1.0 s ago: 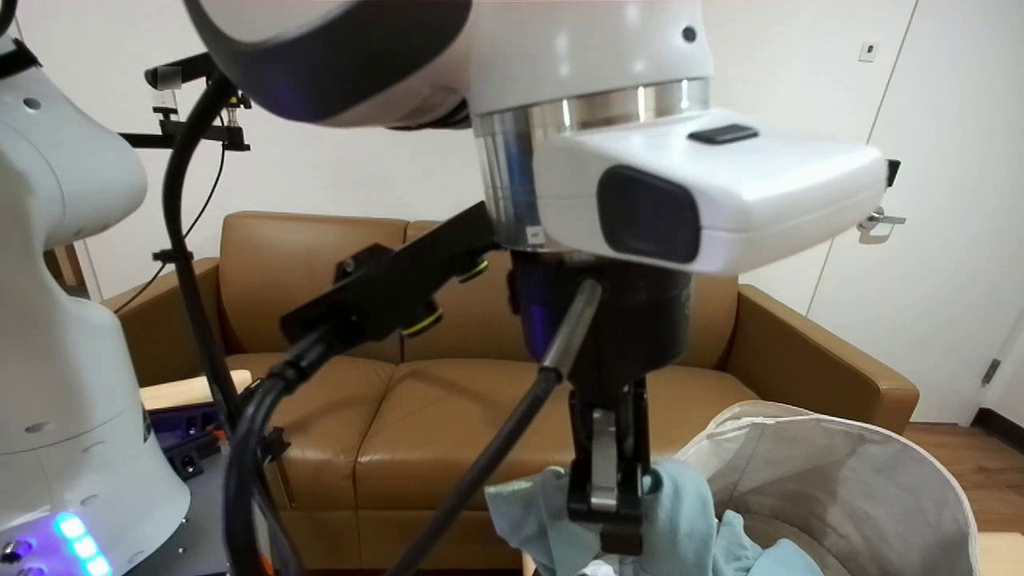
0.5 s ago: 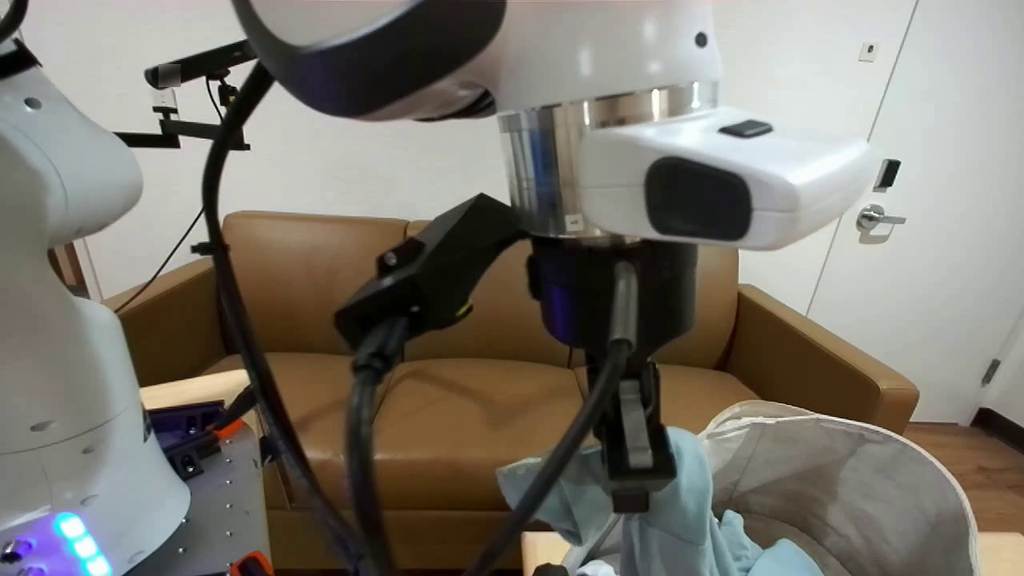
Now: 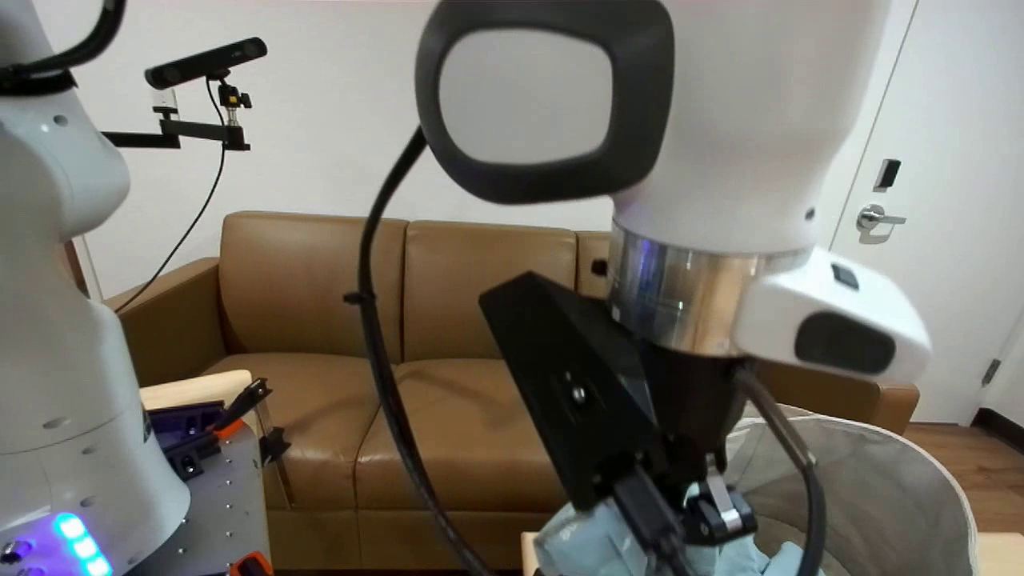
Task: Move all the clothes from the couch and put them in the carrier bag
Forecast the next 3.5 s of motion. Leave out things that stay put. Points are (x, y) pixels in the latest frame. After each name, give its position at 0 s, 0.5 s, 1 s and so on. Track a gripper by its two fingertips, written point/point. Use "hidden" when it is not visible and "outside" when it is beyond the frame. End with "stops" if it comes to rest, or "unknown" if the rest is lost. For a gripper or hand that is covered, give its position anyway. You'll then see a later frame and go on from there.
gripper: (645, 539)/(638, 526) outside outside outside outside outside outside/(693, 546) (670, 411)/(596, 349)

